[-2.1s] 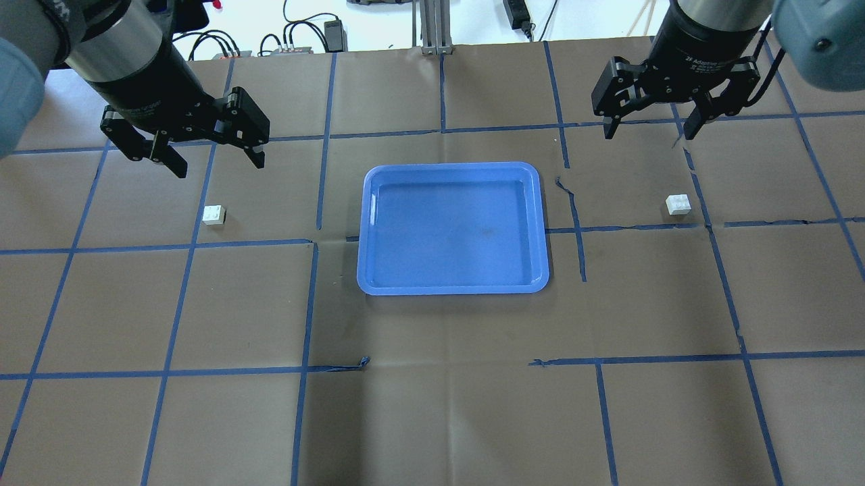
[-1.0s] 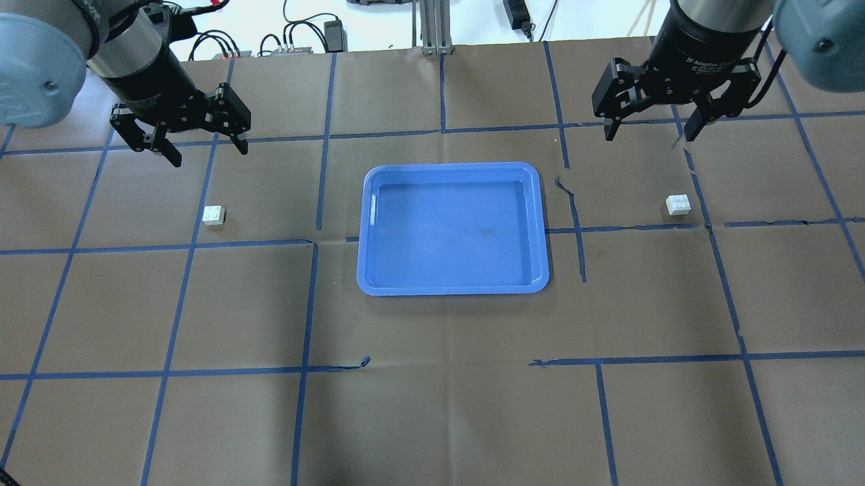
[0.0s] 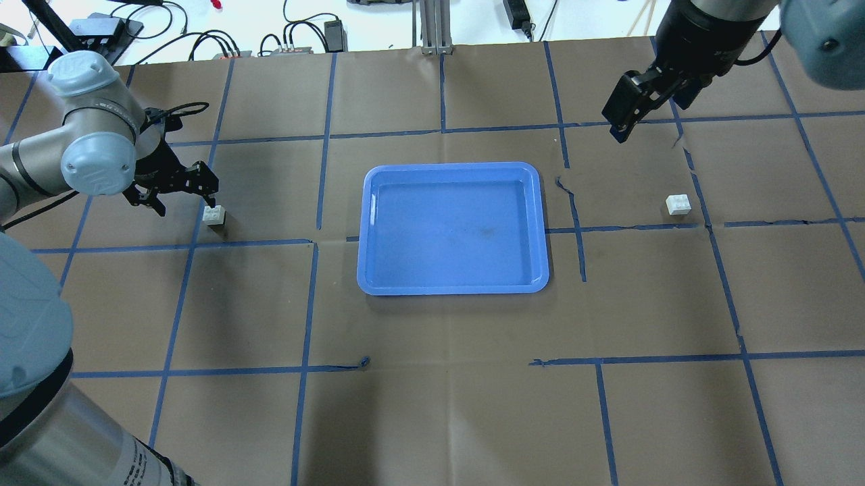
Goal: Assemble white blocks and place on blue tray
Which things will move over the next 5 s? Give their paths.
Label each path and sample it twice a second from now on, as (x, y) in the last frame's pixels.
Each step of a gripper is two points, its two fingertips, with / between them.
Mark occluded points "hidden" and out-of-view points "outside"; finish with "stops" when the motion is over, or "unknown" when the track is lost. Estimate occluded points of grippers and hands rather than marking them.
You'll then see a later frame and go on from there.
small white block: (214, 215) (214, 215) (212, 214) (250, 214) (315, 215) hidden hidden hidden hidden hidden (439, 236)
robot's left gripper: (167, 212)/(213, 203) (186, 218)/(228, 209) (204, 222)/(224, 218) (225, 203)/(241, 202) (308, 203)/(323, 210) (370, 222)/(380, 236) (415, 231)/(417, 248) (434, 230)/(435, 247) (436, 228)/(437, 245) (436, 215)/(437, 253) (419, 194)/(432, 241)
robot's right gripper: (618, 135)/(677, 106) (645, 128)/(672, 75) (687, 124)/(687, 69) (741, 134)/(729, 84) (736, 173)/(722, 129) (717, 206)/(703, 164) (702, 223)/(690, 182) (695, 224)/(683, 184) (685, 218)/(677, 187) (682, 212)/(677, 192) (684, 204)/(680, 188)

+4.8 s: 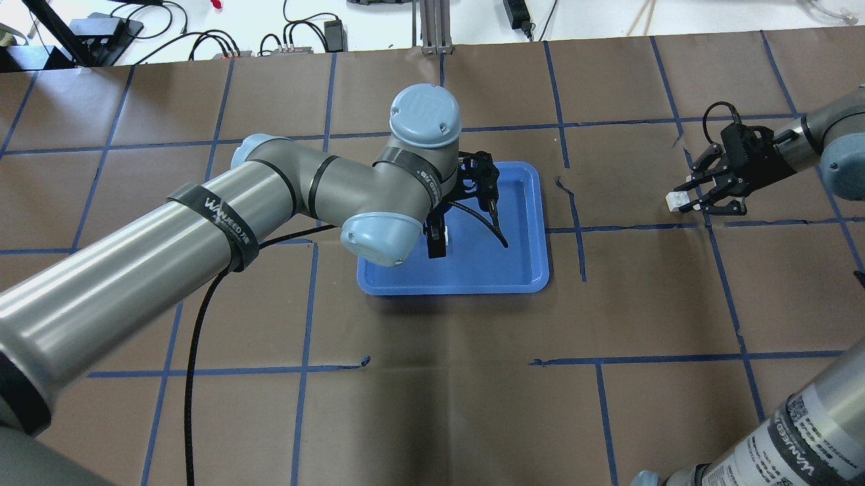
small white block: (677, 201) (668, 176) (640, 156) (568, 159) (524, 183) (481, 208) (470, 218) (464, 225) (458, 232) stops
robot's left gripper: (428, 203)/(435, 248) (393, 186)/(418, 234) (317, 184)/(369, 217) (218, 181)/(287, 194) (193, 179)/(266, 186) (188, 176)/(262, 183) (187, 174)/(261, 180) (182, 160)/(257, 167) stops
robot's right gripper: (682, 208)/(678, 193) (689, 184)/(685, 167) (644, 165)/(640, 147) (564, 165)/(562, 148) (504, 187)/(505, 170) (477, 218)/(479, 201) (467, 229)/(470, 212) (461, 238)/(463, 221) (457, 242)/(459, 225) stops

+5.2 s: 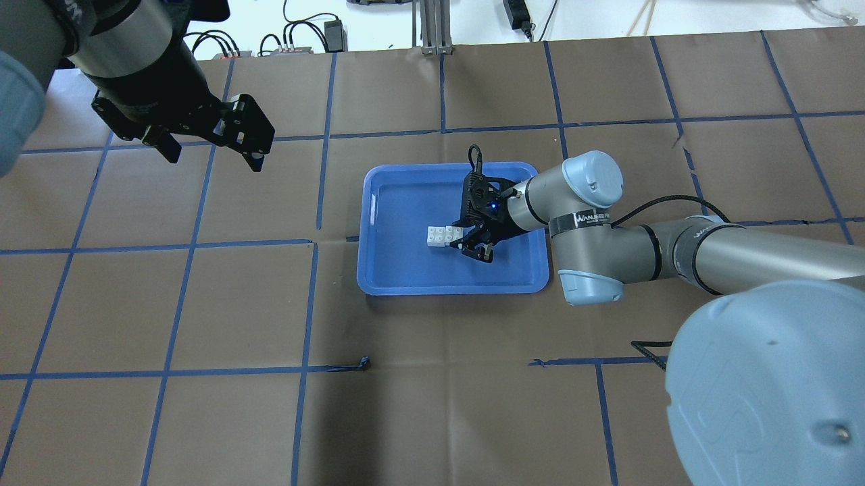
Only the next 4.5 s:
robot's right gripper: (454, 244)/(456, 227) (454, 246)/(456, 225) (454, 247)/(457, 221) (467, 247)/(473, 204) (516, 207)/(530, 163) (556, 158)/(597, 127) (625, 133)/(688, 118) (653, 118)/(735, 117) (618, 139)/(700, 140) (616, 140)/(694, 140)

